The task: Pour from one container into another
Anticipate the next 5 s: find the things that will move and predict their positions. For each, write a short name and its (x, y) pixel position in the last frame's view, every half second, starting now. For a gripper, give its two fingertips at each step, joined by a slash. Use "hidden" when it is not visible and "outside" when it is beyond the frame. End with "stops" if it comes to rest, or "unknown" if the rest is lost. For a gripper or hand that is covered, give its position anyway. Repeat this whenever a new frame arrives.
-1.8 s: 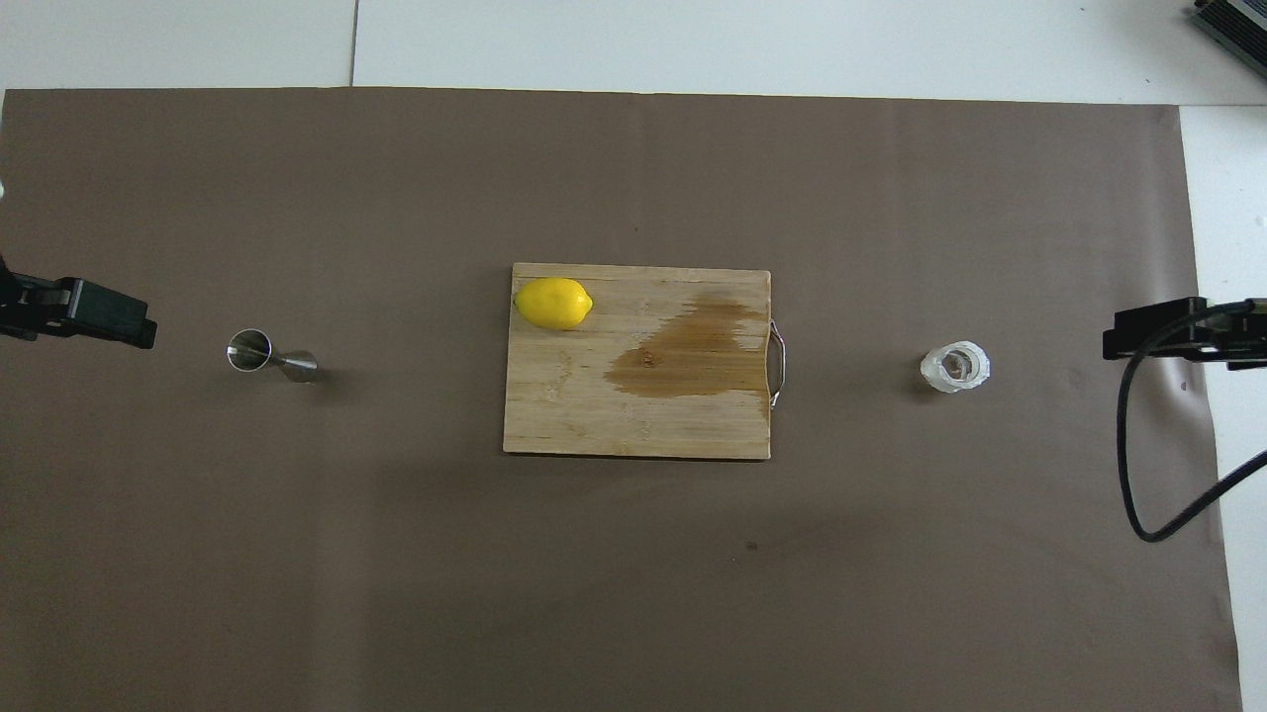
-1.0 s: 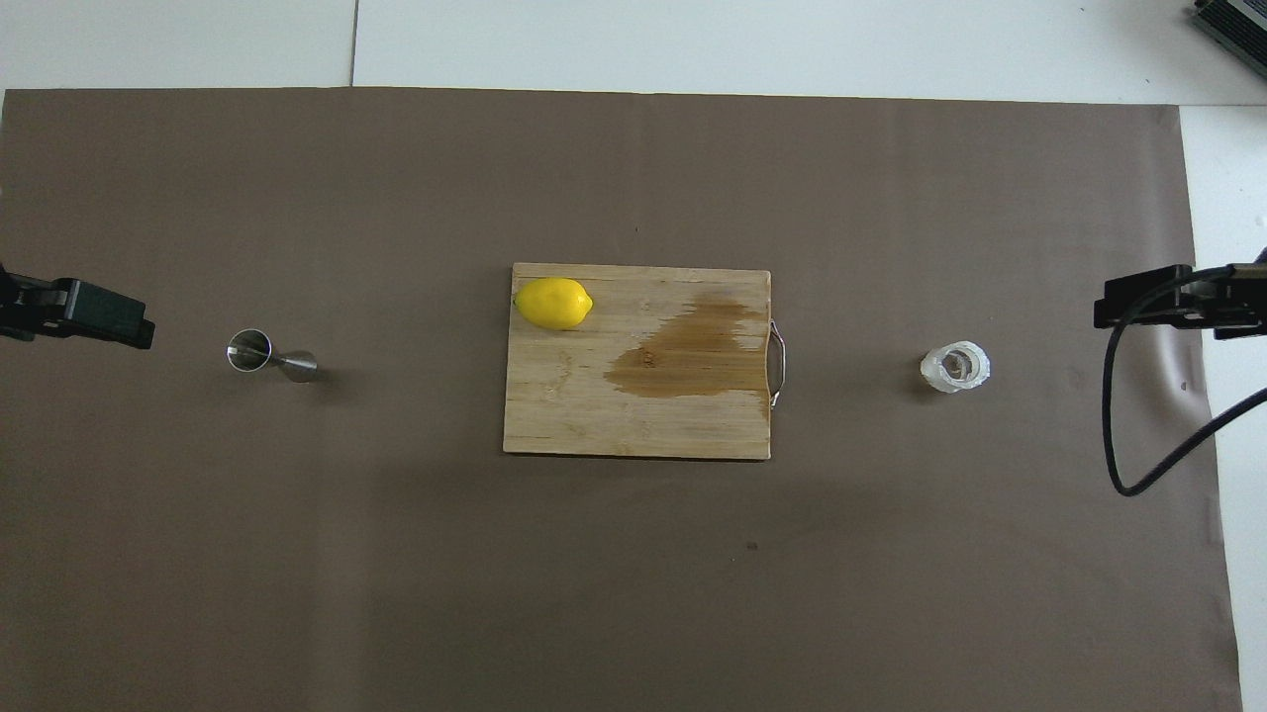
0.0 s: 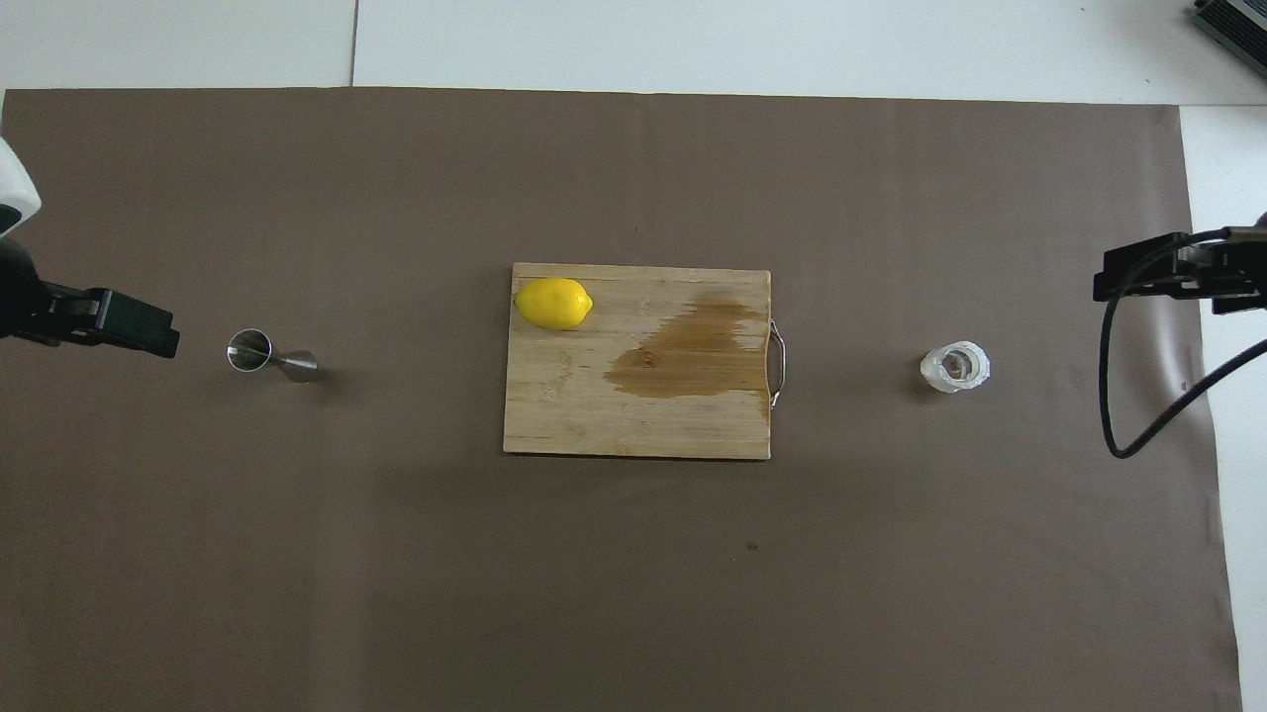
robot's left gripper: (164, 341)/(55, 332) (132, 359)/(21, 366) (159, 367)/(66, 394) (203, 353)/(134, 396) (229, 342)/(182, 408) (235, 327)/(205, 407) (239, 296)/(224, 376) (244, 309)/(231, 387) (250, 311)/(239, 387) (258, 316)/(247, 392) (261, 321)/(251, 391)

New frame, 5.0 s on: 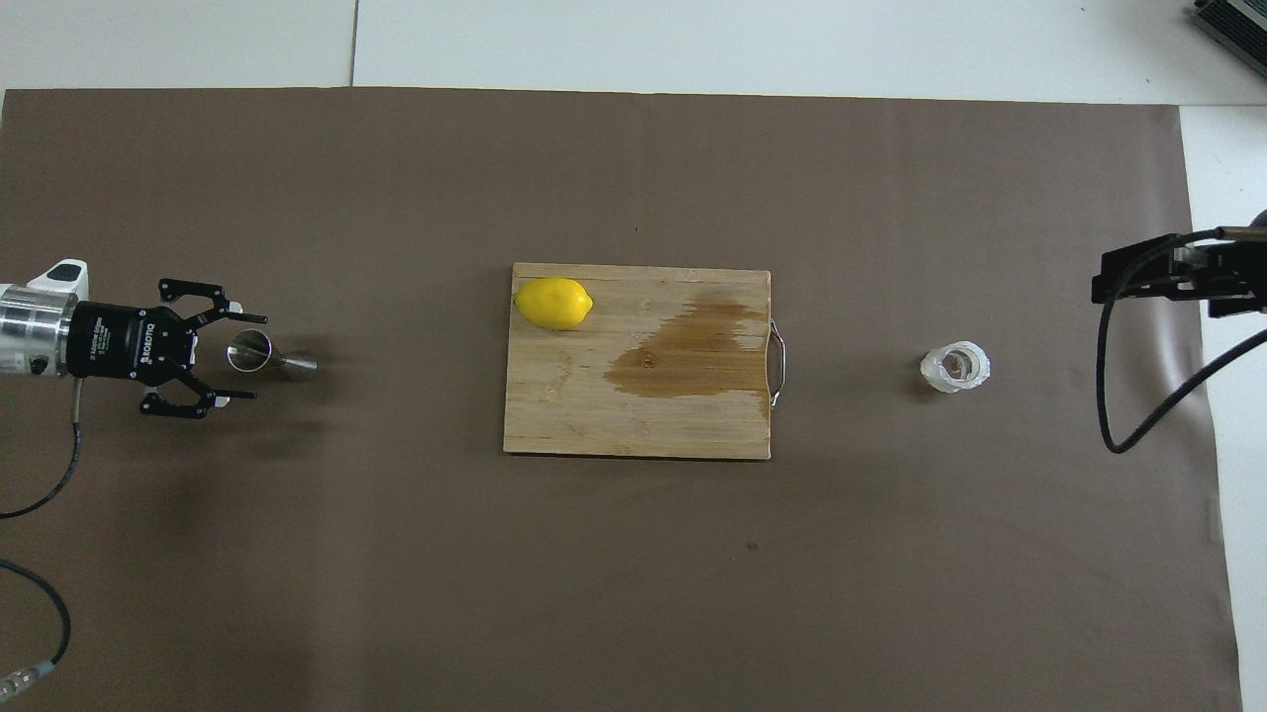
steel jigger: (271, 358) (271, 360) (271, 362) (274, 363) (297, 360) (356, 351) (457, 344) (582, 339) (673, 354) (690, 379) (691, 385)
robot's left gripper: (261, 320)/(251, 391) (266, 330)/(259, 383) (268, 335)/(262, 379) (269, 337)/(264, 378) (291, 338)/(283, 380) (350, 321)/(339, 367) (463, 301)/(455, 350) (601, 284)/(607, 332) (681, 321)/(695, 365) (697, 353)/(709, 394) (696, 355)/(707, 396)

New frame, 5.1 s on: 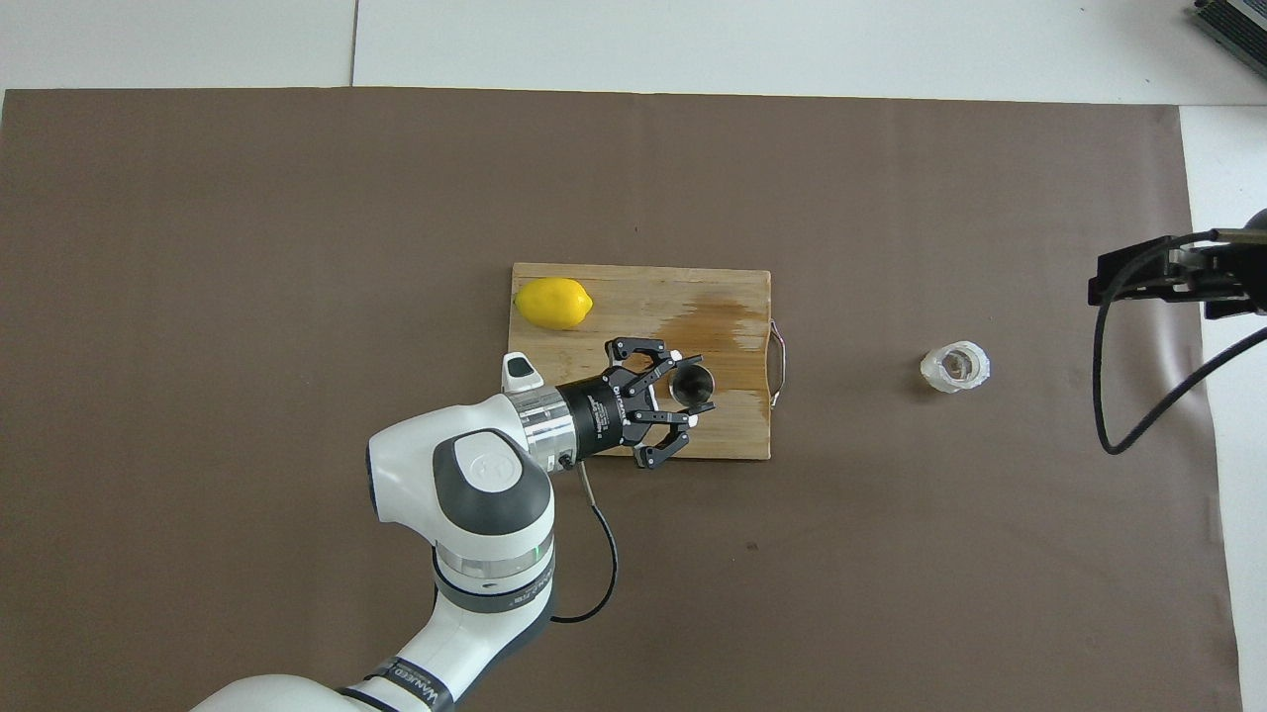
robot's left gripper: (696, 356)/(707, 397) (698, 357)/(709, 400) (683, 341)/(703, 415) (709, 340)/(730, 419) (720, 329)/(742, 418) (645, 306)/(643, 399) (545, 299)/(520, 388) (482, 292)/(430, 362) (428, 293)/(351, 334) (323, 295)/(234, 314) (211, 330)/(112, 345)
robot's right gripper: (1209, 303)/(1098, 291) (1208, 303)/(1098, 291) (1208, 303)/(1097, 291) (1207, 302)/(1096, 292) (1190, 305)/(1085, 318) (1161, 290)/(1081, 351) (1109, 300)/(1065, 384) (1047, 307)/(1039, 392) (1007, 314)/(1014, 390) (973, 319)/(984, 390) (952, 335)/(966, 403)

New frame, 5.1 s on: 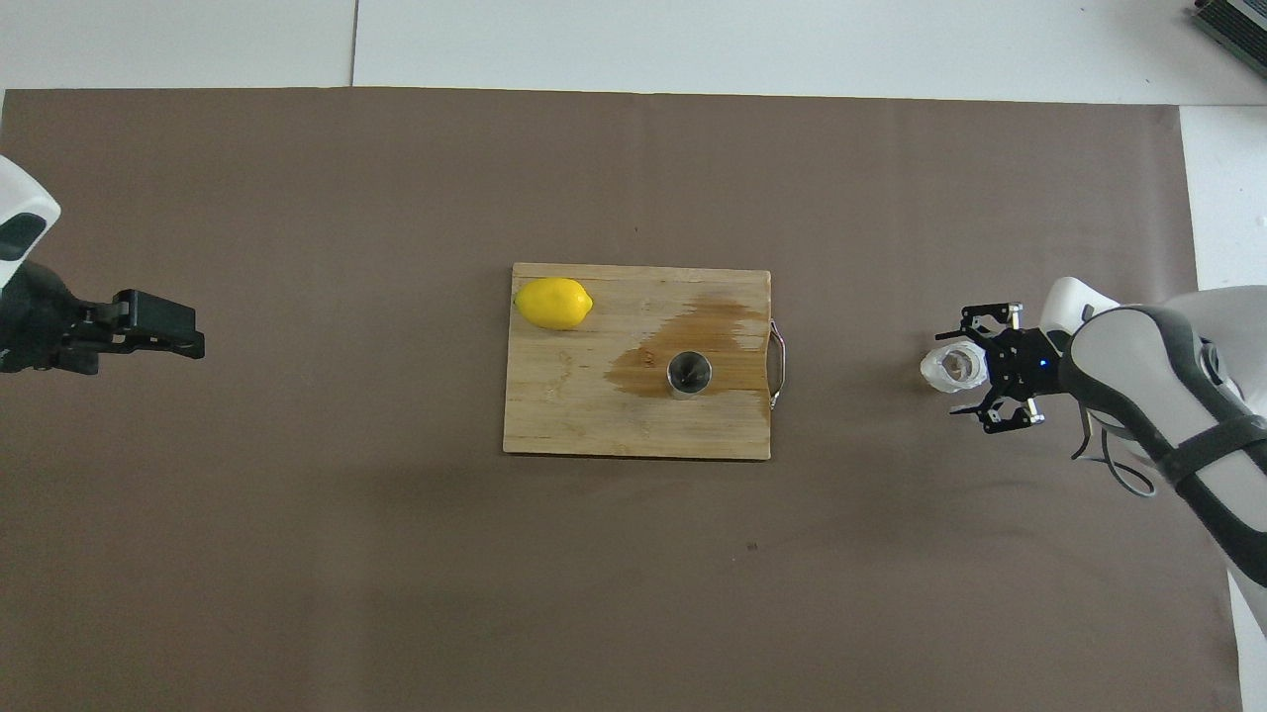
small clear glass: (954, 368) (946, 368) (946, 368) (946, 368) (946, 366) (946, 355) (921, 343) (877, 331) (808, 341) (757, 366) (734, 377)
robot's left gripper: (193, 343)/(93, 359) (150, 356)/(42, 367) (150, 357)/(41, 367) (147, 340)/(38, 349) (161, 326)/(52, 333) stops
robot's right gripper: (942, 338)/(955, 405) (930, 342)/(941, 408) (933, 338)/(943, 404) (933, 334)/(944, 400) (929, 348)/(934, 384) (932, 337)/(935, 374) (908, 324)/(912, 364) (865, 311)/(871, 352) (802, 323)/(811, 365) (761, 345)/(773, 386) (740, 353)/(754, 394)

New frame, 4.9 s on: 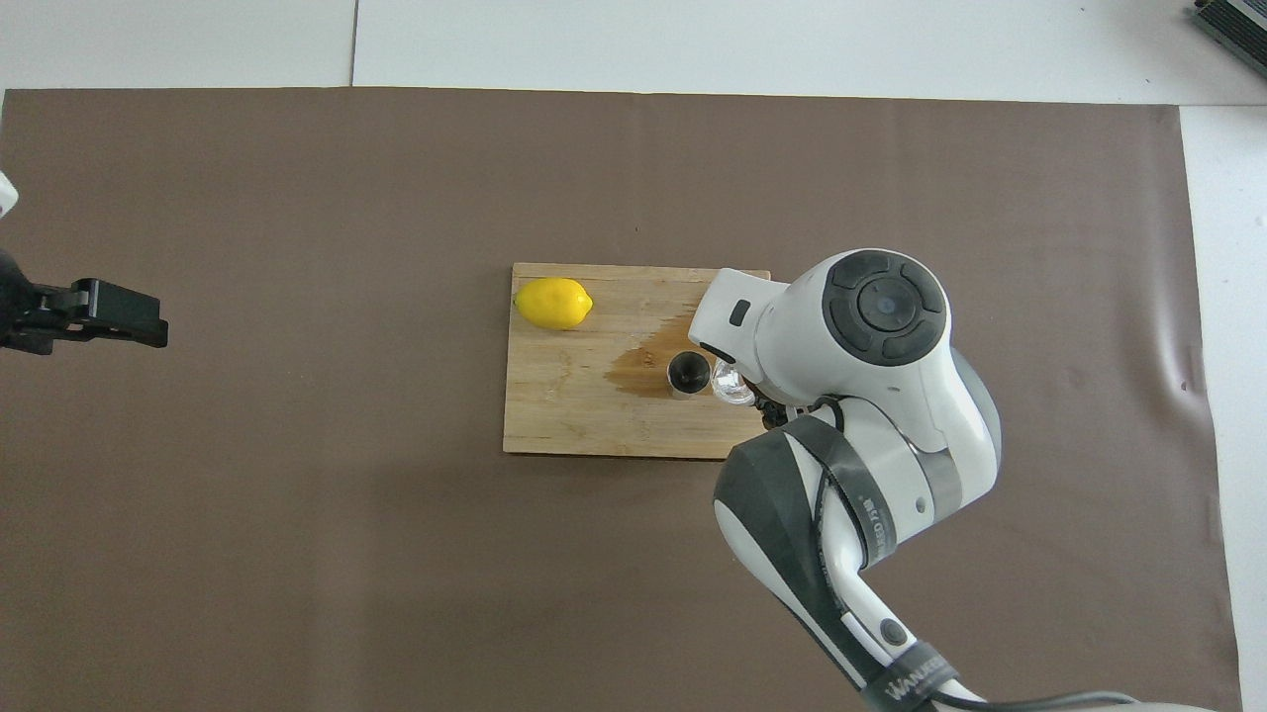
robot's right gripper: (742, 356)/(757, 396) (737, 337)/(749, 378) (728, 338)/(739, 378) (720, 330)/(736, 369) (725, 321)/(742, 360) (718, 321)/(736, 359) (721, 319)/(740, 357) stops

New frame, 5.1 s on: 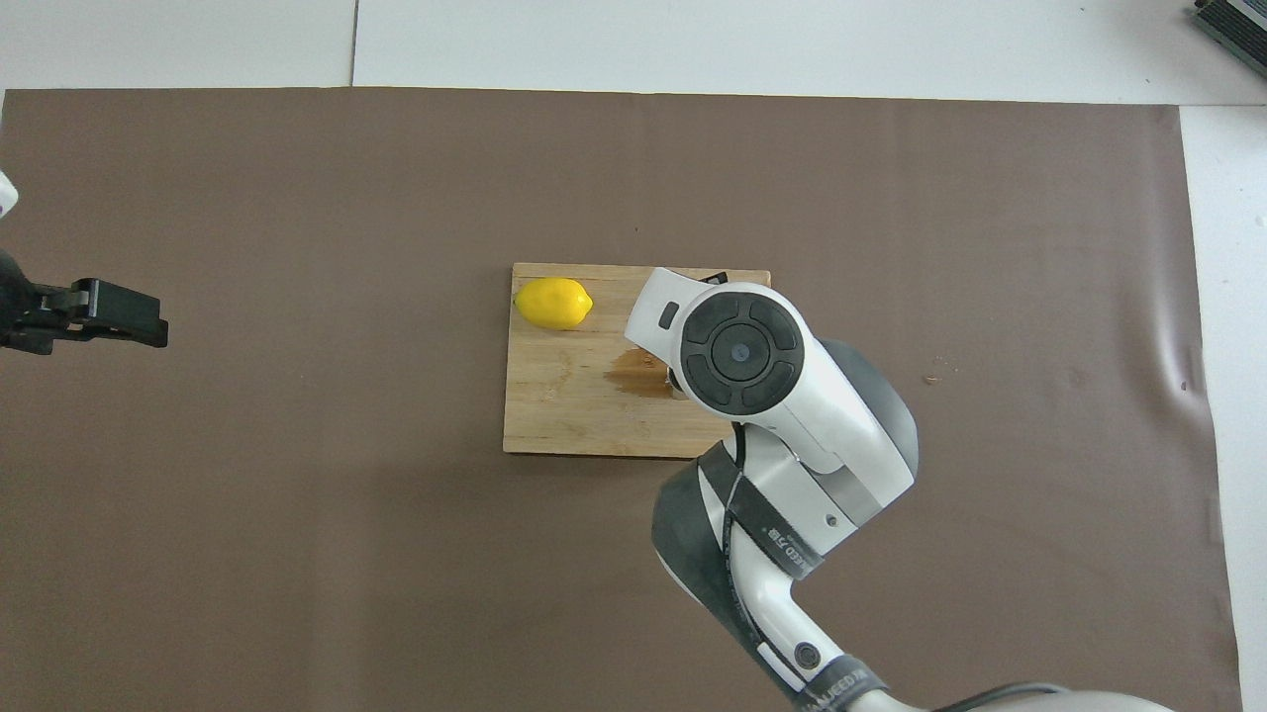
small clear glass: hidden hidden (717, 356) (774, 341) (862, 353) (925, 367) (943, 379) (955, 378) stops
robot's right gripper: (728, 323)/(742, 363) (725, 326)/(738, 367) (731, 325)/(741, 367) (776, 321)/(788, 361) (847, 333)/(859, 370) (910, 345)/(922, 380) (929, 359)/(940, 394) (942, 356)/(955, 405) (950, 337)/(964, 405) (991, 323)/(993, 400) (1095, 265)/(1066, 353)

